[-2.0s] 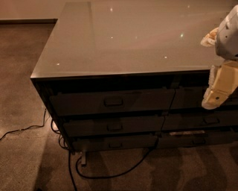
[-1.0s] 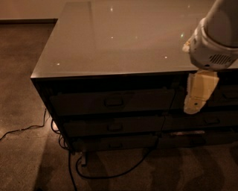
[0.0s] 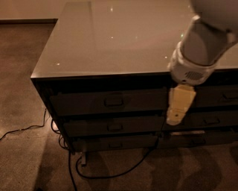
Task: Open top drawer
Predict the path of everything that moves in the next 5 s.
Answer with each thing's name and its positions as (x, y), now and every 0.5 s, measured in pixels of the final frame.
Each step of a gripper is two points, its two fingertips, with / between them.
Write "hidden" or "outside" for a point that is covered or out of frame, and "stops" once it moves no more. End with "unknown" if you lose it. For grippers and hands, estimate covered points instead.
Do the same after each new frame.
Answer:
robot gripper: (170, 67)/(170, 123) (153, 81)/(149, 131) (138, 89)/(130, 134) (136, 89)/(127, 133) (138, 90)/(128, 128) (143, 90)/(131, 122) (148, 90)/(134, 116) (145, 82)/(137, 116) (142, 81)/(139, 118) (141, 82)/(138, 119) (140, 83)/(138, 120)

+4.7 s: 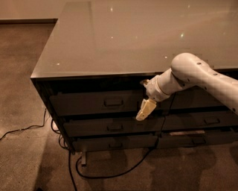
gray drawer with metal handle: (113, 102) (113, 102) (113, 102) (113, 102) (113, 102) (113, 102) (113, 102) (113, 104) (113, 106) stops
robot gripper: (141, 82)/(138, 119) (140, 83)/(137, 120) (138, 85)/(136, 122) (134, 87)/(133, 124) (131, 88)/(131, 122) (129, 88)/(128, 118) (127, 88)/(126, 115) (127, 90)/(127, 107) (127, 93)/(127, 105) stops

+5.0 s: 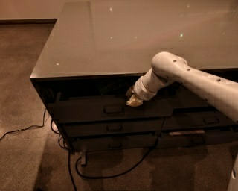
gray drawer with metal handle: (113, 107) (113, 108) (113, 109) (113, 110) (113, 110) (114, 115) (115, 119) (115, 125) (115, 122) (115, 121) (115, 120)
green chip bag: (114, 84) (114, 86) (115, 88) (115, 89) (115, 89) (115, 95) (116, 101) (116, 107) (116, 104) (116, 103) (116, 102)
robot gripper: (126, 95)/(127, 104) (124, 97)/(126, 110) (125, 95)/(129, 120) (129, 93)/(135, 130) (135, 97)/(140, 135) (141, 107)/(145, 132) (147, 118)/(149, 130) (151, 127)/(153, 140) (150, 123)/(152, 135) (153, 116)/(156, 139) (155, 110)/(161, 144)

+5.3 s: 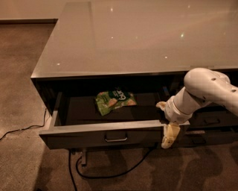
gray drawer with metal handle: (115, 120) (115, 120) (115, 121) (115, 124) (115, 130) (116, 134) stops
green chip bag: (116, 101) (116, 102) (116, 103) (116, 106) (117, 113) (118, 119) (118, 119) (118, 119) (118, 118) stops
robot gripper: (157, 105)/(164, 147) (159, 111)/(164, 147) (160, 116)/(164, 148) (163, 124)/(165, 150) (167, 135)/(170, 156) (171, 143)/(173, 160) (171, 143)/(173, 161) (171, 144)/(174, 161) (171, 140)/(175, 164) (171, 134)/(177, 169) (171, 128)/(178, 174)

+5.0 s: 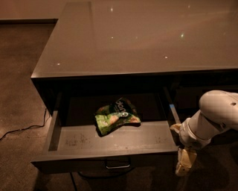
robot gripper: (171, 128)/(178, 174) (175, 113)/(180, 160) (174, 102)/(182, 148) (170, 99)/(181, 145) (170, 100)/(180, 146) (161, 108)/(166, 138) (154, 122)/(155, 128) (149, 125)/(150, 129) (145, 128)/(146, 132) (142, 131)/(144, 136) (141, 136)/(143, 140)

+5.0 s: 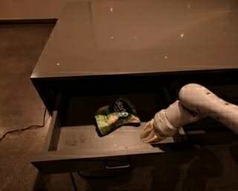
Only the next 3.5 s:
gray drawer with metal handle: (116, 132) (116, 136) (116, 140) (116, 141) (116, 142) stops
green chip bag: (117, 116) (117, 120) (117, 125) (117, 126) (118, 128) stops
robot gripper: (141, 136)/(143, 140) (144, 143)/(146, 147) (148, 150)/(149, 154) (153, 151)/(154, 156) (157, 153)/(159, 159) (161, 154)/(162, 160) (161, 154)/(163, 160) (158, 144)/(162, 162)

